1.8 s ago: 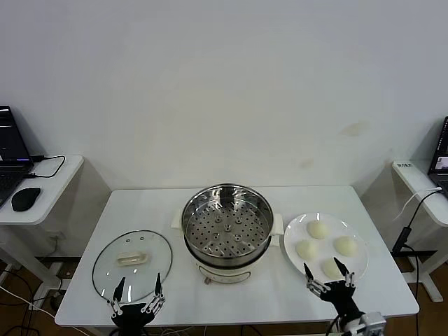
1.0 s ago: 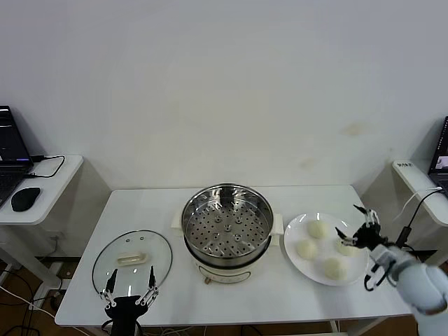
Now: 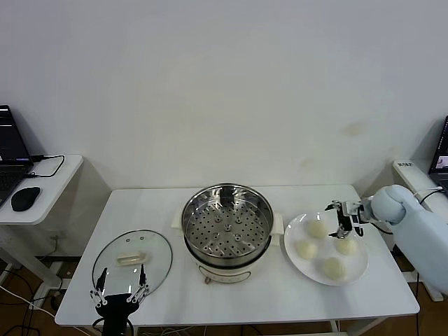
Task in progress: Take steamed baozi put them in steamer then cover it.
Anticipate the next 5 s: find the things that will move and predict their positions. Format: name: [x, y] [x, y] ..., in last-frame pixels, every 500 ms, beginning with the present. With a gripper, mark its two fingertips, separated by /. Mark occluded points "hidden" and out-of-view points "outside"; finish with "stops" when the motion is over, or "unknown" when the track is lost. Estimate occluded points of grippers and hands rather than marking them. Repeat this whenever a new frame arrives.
white baozi: [318, 230] [318, 230] [318, 230] [317, 227] [317, 224] [316, 216] [290, 187] [249, 186] [231, 197] [226, 204] [224, 208]
robot's left gripper: [106, 268]/[142, 265] [101, 266]/[137, 262] [99, 265]/[136, 262] [98, 265]/[135, 261] [96, 263]/[133, 259] [99, 260]/[136, 256] [100, 257]/[137, 254] [92, 253]/[129, 248] [88, 253]/[126, 248] stops
robot's right gripper: [327, 214]/[330, 237] [321, 214]/[325, 236] [319, 218]/[324, 239] [320, 221]/[323, 239] [319, 221]/[322, 236] [317, 203]/[321, 219] [283, 169]/[289, 186] [236, 181]/[246, 196] [222, 198]/[236, 208] [218, 202]/[235, 211] [225, 186]/[245, 204]

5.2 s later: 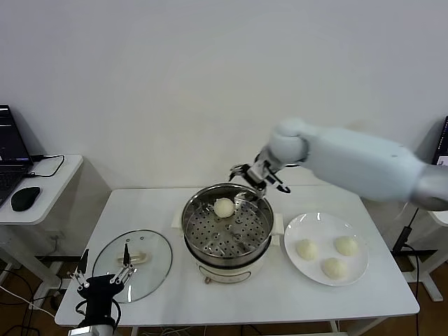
white baozi: [307, 249] [307, 249] [307, 249] [307, 249] [307, 249] [306, 249] [306, 234] [306, 219] [266, 198] [226, 206] [209, 222]
robot's right gripper: [245, 179]/[261, 202] [303, 206]/[312, 233] [320, 229]/[327, 255] [312, 234]/[319, 258] [305, 236]/[311, 259] [305, 240]/[310, 259] [307, 235]/[311, 253] [301, 205]/[305, 224] [257, 184]/[261, 205] [218, 202]/[222, 222] [208, 214]/[211, 236]

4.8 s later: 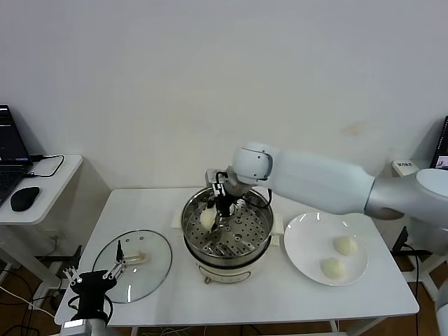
white baozi: [334, 268] [334, 268] [334, 268] [334, 268] [334, 268] [334, 268] [334, 268] [331, 263] [318, 240] [304, 217] [284, 200]
robot's right gripper: [209, 212]/[213, 232] [208, 208]/[212, 233] [250, 192]/[259, 219] [309, 217]/[319, 245] [331, 240]/[341, 268] [336, 252]/[345, 278] [337, 256]/[345, 282] [332, 257]/[337, 279] [332, 255]/[336, 272] [323, 222]/[327, 240] [275, 185]/[280, 204]

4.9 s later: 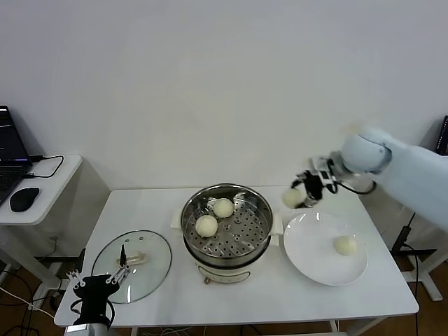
white baozi: [293, 198] [247, 208] [232, 227] [229, 241] stops
white baozi: [345, 246] [345, 246] [345, 246] [345, 246] [345, 246] [345, 246] [345, 246] [345, 246] [345, 246] [345, 245] [333, 238]
robot's left gripper: [83, 249]/[122, 245] [77, 248]/[116, 243] [73, 249]/[112, 243] [73, 249]/[113, 243] [73, 247]/[112, 241] [80, 244]/[118, 240] [82, 245]/[121, 241] [80, 248]/[118, 244] stops
robot's right gripper: [288, 187]/[292, 206] [237, 198]/[247, 217] [222, 227]/[238, 240] [221, 235]/[241, 247] [226, 213]/[248, 233] [286, 196]/[299, 222] [333, 217]/[341, 243] [351, 228]/[357, 253] [351, 233]/[355, 256] [346, 236]/[349, 256] [345, 236]/[348, 252]

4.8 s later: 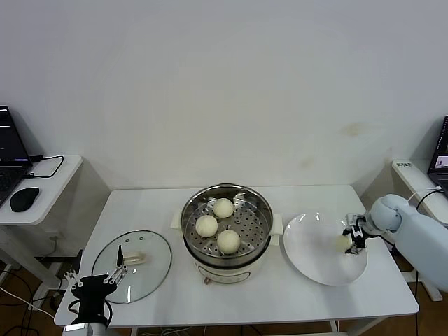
white baozi: [344, 244] [316, 228] [287, 212] [259, 195] [254, 205] [250, 215] [246, 223] stops
robot's left gripper: [81, 250]/[119, 246] [82, 248]/[120, 244] [83, 245]/[122, 242] [80, 246]/[119, 242] [79, 245]/[118, 241] [78, 245]/[117, 240] [76, 242]/[115, 237] [78, 245]/[116, 240] [82, 243]/[121, 242] [90, 247]/[117, 259] [113, 253]/[124, 270]
robot's right gripper: [345, 237]/[347, 254] [346, 225]/[348, 242] [313, 189]/[314, 208] [262, 186]/[263, 206] [248, 203]/[249, 222] [249, 208]/[250, 229] [251, 191]/[249, 217] [267, 171]/[252, 194] [304, 172]/[279, 186] [366, 219]/[337, 223] [390, 250]/[359, 250]

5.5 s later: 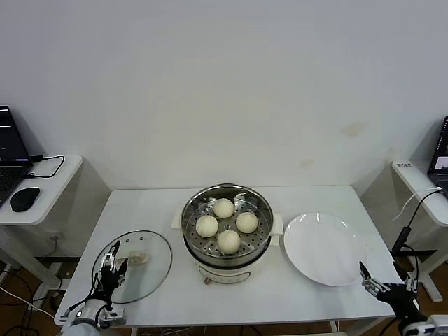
glass lid with cream handle: [132, 267] [132, 267] [130, 265] [114, 251] [97, 237] [137, 219] [175, 215] [197, 216] [219, 217] [226, 220] [227, 221]
robot's left gripper: [120, 243]/[128, 260] [124, 234]/[131, 250] [128, 240]/[131, 245] [118, 235]/[119, 236] [93, 214]/[94, 215] [125, 190]/[126, 192] [170, 187]/[171, 189] [206, 185]/[207, 187] [222, 186]/[222, 188] [228, 190]/[228, 192] [230, 192]/[230, 194]
robot's right gripper: [397, 264]/[366, 262] [394, 269]/[363, 266] [388, 268]/[357, 267] [388, 264]/[356, 262] [385, 263]/[354, 263] [378, 263]/[346, 264] [373, 263]/[340, 266] [371, 265]/[338, 268] [367, 266]/[335, 270] stops

